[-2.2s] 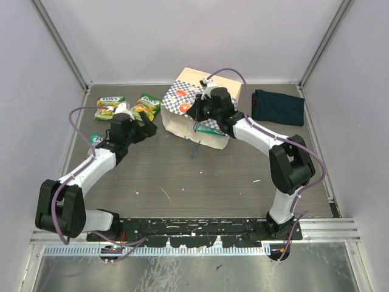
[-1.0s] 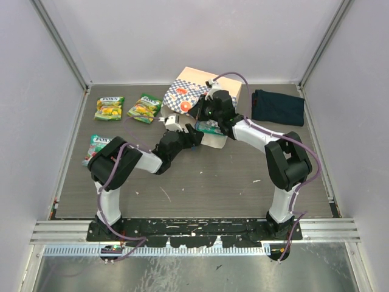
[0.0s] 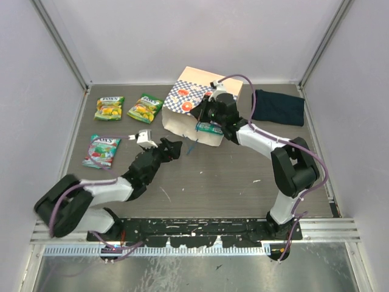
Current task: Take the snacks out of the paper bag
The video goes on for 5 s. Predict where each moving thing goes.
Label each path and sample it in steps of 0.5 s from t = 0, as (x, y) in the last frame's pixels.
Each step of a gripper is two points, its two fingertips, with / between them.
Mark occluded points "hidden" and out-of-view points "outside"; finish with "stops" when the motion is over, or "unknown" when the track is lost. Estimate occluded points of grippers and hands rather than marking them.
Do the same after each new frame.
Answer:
teal candy packet: (210, 127) (210, 127) (210, 127) (211, 128) (211, 128) (211, 128) (210, 130) (206, 135) (204, 140) (202, 142) (201, 143)
robot's left gripper: (166, 143)/(180, 141) (190, 141)/(204, 142) (199, 138)/(213, 139) (191, 133)/(201, 128) (191, 129)/(200, 119) (196, 127)/(204, 119) (200, 124)/(203, 122) (198, 128)/(198, 127) (183, 134)/(184, 134) (182, 138)/(187, 136) (180, 139)/(190, 136)
robot's right gripper: (192, 111)/(192, 111) (189, 109)/(189, 109) (192, 114)/(192, 114) (193, 113)/(193, 113) (190, 109)/(190, 109) (184, 112)/(184, 112) (183, 113)/(183, 113) (183, 113)/(183, 113) (184, 112)/(184, 112) stops

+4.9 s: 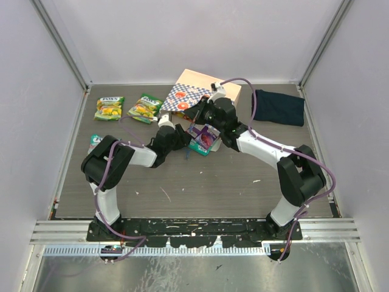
checkered paper bag: (200, 109) (201, 108) (202, 108) (203, 107) (204, 106) (205, 106) (206, 107) (206, 107) (208, 108) (210, 110) (210, 110)
teal candy packet: (201, 143) (203, 143) (205, 143) (200, 144) (193, 146) (190, 147) (194, 148) (196, 148) (176, 154) (156, 161) (142, 158)
purple candy packet: (205, 134) (206, 133) (208, 132) (209, 132) (210, 131) (210, 131) (213, 131) (214, 131) (217, 131) (221, 132) (222, 132)
orange candy packet: (189, 113) (190, 113) (191, 112) (191, 112) (192, 112) (193, 112) (194, 113) (195, 112) (197, 113) (199, 115) (199, 116)
robot's left gripper: (181, 140)/(189, 137) (184, 138)/(193, 136) (190, 141)/(191, 141) (184, 126)/(185, 126) (159, 116)/(160, 115) (158, 150)/(174, 148) (174, 150)/(185, 146) (181, 155)/(187, 149) (179, 156)/(179, 156) (143, 141)/(143, 140) (129, 161)/(129, 161)
robot's right gripper: (186, 111)/(186, 111) (186, 111)/(186, 111) (187, 110)/(187, 110) (193, 109)/(193, 109) (196, 105)/(196, 105) (198, 107)/(198, 107) (202, 107)/(202, 107) (198, 99)/(198, 99) (200, 106)/(200, 106) (206, 97)/(206, 97) (204, 103)/(205, 103)

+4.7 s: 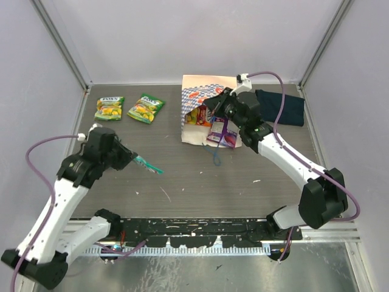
checkered paper bag: (211, 110) (210, 110) (207, 108) (210, 109) (212, 110) (214, 112) (214, 114) (213, 118) stops
teal candy packet: (146, 164) (139, 153) (140, 144) (140, 150) (140, 157) (135, 151) (134, 157) (133, 162) (132, 167) (136, 162) (139, 155)
purple candy packet: (223, 132) (222, 133) (216, 132) (220, 131) (225, 130) (226, 132) (227, 134) (227, 137) (227, 141) (225, 141) (224, 139)
orange candy packet: (201, 116) (198, 116) (195, 113) (200, 114) (205, 115) (205, 116) (205, 119) (204, 122) (204, 126) (203, 125) (202, 123)
robot's left gripper: (135, 154)/(136, 154) (126, 157)/(126, 156) (127, 143)/(127, 142) (128, 149)/(128, 148) (132, 160)/(132, 160) (126, 139)/(126, 139) (128, 161)/(129, 161) (129, 157)/(130, 156) (126, 151)/(126, 151) (133, 141)/(133, 138) (135, 133)/(144, 116)
robot's right gripper: (205, 101)/(205, 101) (202, 105)/(202, 105) (196, 103)/(196, 103) (198, 99)/(199, 99) (211, 97)/(211, 97) (207, 99)/(207, 99) (201, 108)/(201, 108) (202, 105)/(202, 105) (205, 108)/(206, 108) (198, 107)/(198, 106) (211, 102)/(211, 102)

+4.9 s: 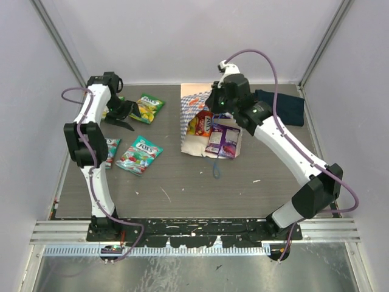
checkered paper bag: (211, 121) (219, 111) (222, 105) (222, 105) (222, 105) (222, 105) (222, 105) (221, 105) (219, 105) (217, 106) (212, 106)
purple candy packet: (223, 140) (231, 128) (234, 123) (234, 123) (234, 123) (234, 123) (234, 123) (238, 126) (249, 136) (271, 141) (271, 144)
orange candy packet: (202, 123) hidden hidden hidden hidden (216, 114) hidden hidden hidden (203, 112) (199, 112)
robot's left gripper: (134, 131)/(141, 117) (174, 98)/(195, 97) (200, 114)/(210, 135) (228, 109)/(233, 131) (238, 103)/(239, 104) (231, 107)/(231, 107) (229, 114)/(229, 114) (227, 113)/(228, 114) (217, 97)/(218, 98) (210, 97)/(211, 97) (203, 95)/(203, 95)
robot's right gripper: (208, 102)/(208, 102) (209, 87)/(226, 88) (261, 94)/(280, 102) (251, 131)/(262, 145) (257, 141)/(262, 158) (244, 132)/(249, 144) (245, 134)/(248, 142) (244, 131)/(244, 131) (259, 118)/(259, 118) (281, 135)/(281, 135) (268, 137)/(268, 137)

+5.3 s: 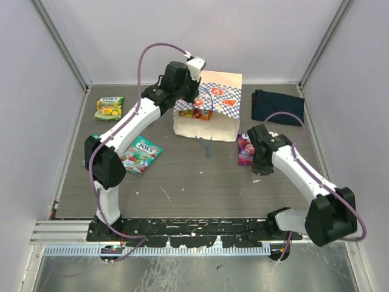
purple candy packet: (251, 149) (252, 149) (254, 150) (255, 150) (275, 164) (276, 166) (278, 161) (281, 153) stops
robot's left gripper: (198, 93)/(198, 93) (197, 95)/(197, 95) (196, 97)/(197, 97) (193, 96)/(194, 96) (193, 96)/(194, 97) (194, 97)/(195, 97) (194, 99)/(195, 99) (194, 100)/(194, 100) (206, 99)/(206, 100) (214, 100)/(214, 101) (212, 106)/(213, 106)
robot's right gripper: (257, 173)/(261, 174) (242, 148)/(262, 156) (249, 144)/(262, 149) (256, 149)/(259, 150) (275, 154)/(289, 161) (275, 153)/(275, 153) (277, 167)/(277, 167) (281, 148)/(281, 148) (260, 133)/(271, 145) (234, 124)/(244, 138) (231, 109)/(233, 124)

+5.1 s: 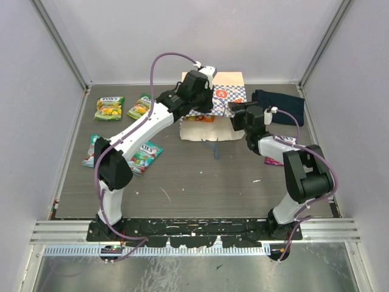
checkered paper bag: (213, 107) (217, 124) (214, 130) (214, 133) (205, 120) (200, 110) (201, 110) (201, 110) (199, 110) stops
orange candy packet: (201, 113) (204, 137) (207, 154) (210, 160) (203, 142) (199, 133) (198, 132) (199, 133) (198, 133) (199, 133) (206, 143)
robot's left gripper: (212, 106)/(213, 106) (210, 120)/(210, 120) (206, 108)/(206, 108) (205, 148)/(206, 148) (202, 112)/(203, 112) (200, 120)/(201, 120) (208, 106)/(208, 106) (208, 111)/(208, 111) (207, 114)/(207, 114) (199, 120)/(199, 120) (192, 114)/(193, 114)
robot's right gripper: (230, 103)/(231, 116) (232, 111)/(232, 111) (232, 114)/(232, 114) (237, 131)/(237, 131) (218, 108)/(218, 108) (229, 121)/(237, 130) (211, 142)/(220, 151) (196, 130)/(204, 139) (196, 134)/(202, 144) (197, 137)/(197, 137) (205, 135)/(205, 135)

